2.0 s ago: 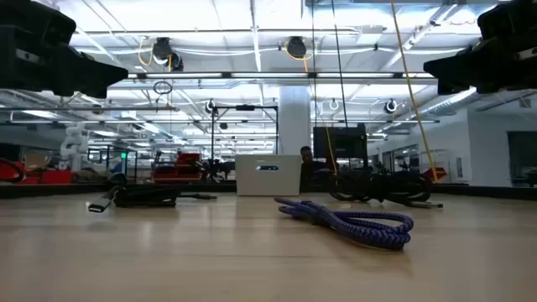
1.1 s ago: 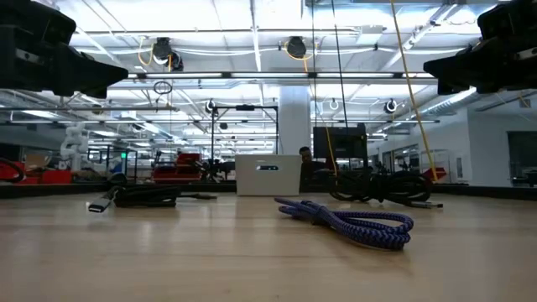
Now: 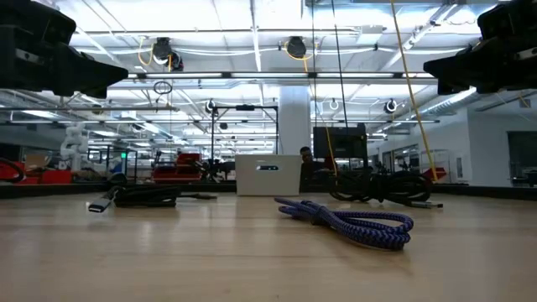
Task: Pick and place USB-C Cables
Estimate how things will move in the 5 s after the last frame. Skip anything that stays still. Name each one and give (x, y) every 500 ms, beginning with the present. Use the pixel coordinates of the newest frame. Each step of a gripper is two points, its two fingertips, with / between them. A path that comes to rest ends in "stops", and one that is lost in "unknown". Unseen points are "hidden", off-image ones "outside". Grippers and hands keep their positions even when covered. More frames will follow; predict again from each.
robot's left gripper: (127, 74)/(126, 74) (127, 74)/(126, 74) (127, 74)/(126, 74) (127, 74)/(126, 74) (127, 74)/(126, 74) (127, 74)/(126, 74) (130, 76)/(129, 75) outside outside outside outside
robot's right gripper: (428, 78)/(428, 78) (428, 78)/(428, 78) (427, 66)/(427, 66) (432, 7)/(432, 7) outside outside outside outside outside outside outside

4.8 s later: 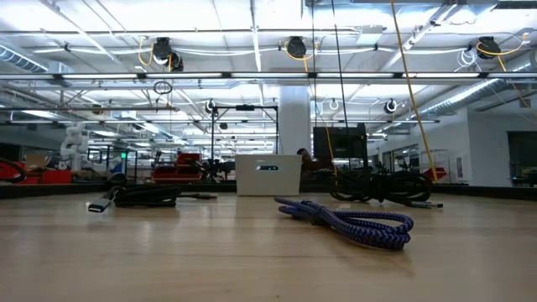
robot's right gripper: outside outside (387, 13)/(387, 13) (406, 53)/(406, 53) (367, 56)/(367, 59) (364, 69)/(362, 72) (372, 108)/(369, 108) (390, 155)/(388, 154) (388, 163)/(384, 160) (382, 166)/(379, 161) (404, 196)/(398, 188)

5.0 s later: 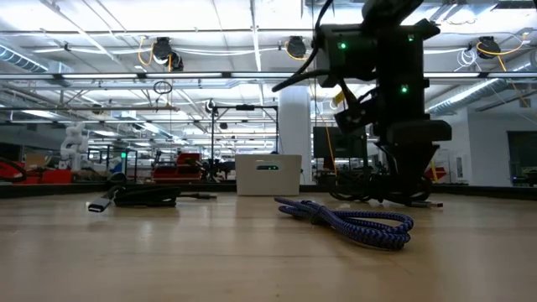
black looped cable bundle: (383, 188) (382, 188) (394, 147) (361, 90) (327, 33) (313, 5) (311, 1) hidden (317, 0) stops
robot's right gripper: (404, 196)/(398, 188) (404, 193)/(402, 190) (392, 150)/(392, 150) (339, 64)/(339, 65) (305, 21)/(305, 22) (304, 1)/(304, 2) outside outside outside outside outside

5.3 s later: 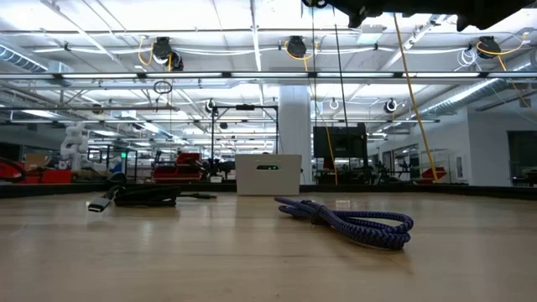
black looped cable bundle: (314, 0) (309, 2) (281, 1) (271, 14) (266, 31) (273, 83) (274, 112) (272, 135) (270, 157) (269, 172) (268, 179)
robot's left gripper: outside outside outside outside (274, 21)/(274, 20) (285, 88)/(286, 87) (273, 113)/(274, 112) (277, 140)/(278, 140) (277, 161)/(279, 161) (274, 167)/(277, 167) (271, 155)/(277, 154)
robot's right gripper: outside outside outside/(329, 11) (340, 55)/(341, 62) (346, 41)/(347, 46) (354, 41)/(354, 46) (354, 46)/(354, 50) (355, 47)/(354, 51) stops

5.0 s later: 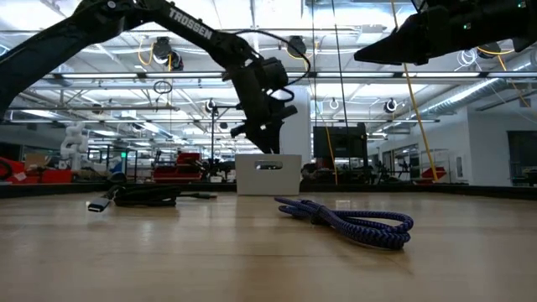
robot's left gripper: (271, 155)/(277, 154) (258, 91)/(262, 89) (237, 13)/(238, 7) outside outside (159, 19)/(151, 10) (146, 72)/(134, 65) (135, 143)/(101, 146) (135, 180)/(108, 187) (137, 199)/(113, 206) (123, 204)/(117, 206)
robot's right gripper: (355, 51)/(355, 55) (356, 53)/(355, 58) (356, 48)/(356, 58) (359, 40)/(357, 53) (361, 39)/(358, 54) (363, 23)/(357, 41) (363, 23)/(357, 41) (361, 27)/(355, 43) (362, 31)/(356, 47) stops

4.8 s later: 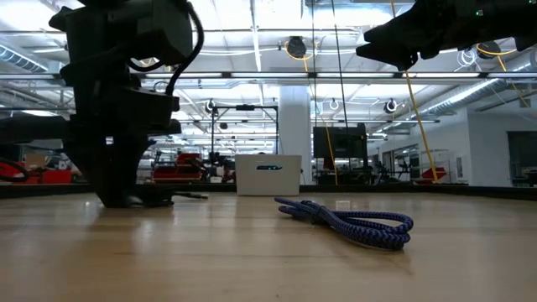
black cable with grey USB-C plug: (146, 196) (149, 195) (168, 173) (205, 91) (242, 35) (256, 17) (266, 21) (270, 58) (273, 94) (270, 118) (263, 134)
robot's left gripper: (128, 203)/(115, 206) (126, 204)/(120, 206) (148, 181)/(142, 182) (193, 96)/(191, 96) (236, 37)/(235, 37) outside (274, 3)/(273, 3) (275, 51)/(275, 51) (274, 91)/(275, 91) (278, 121)/(279, 120) (268, 133)/(270, 132)

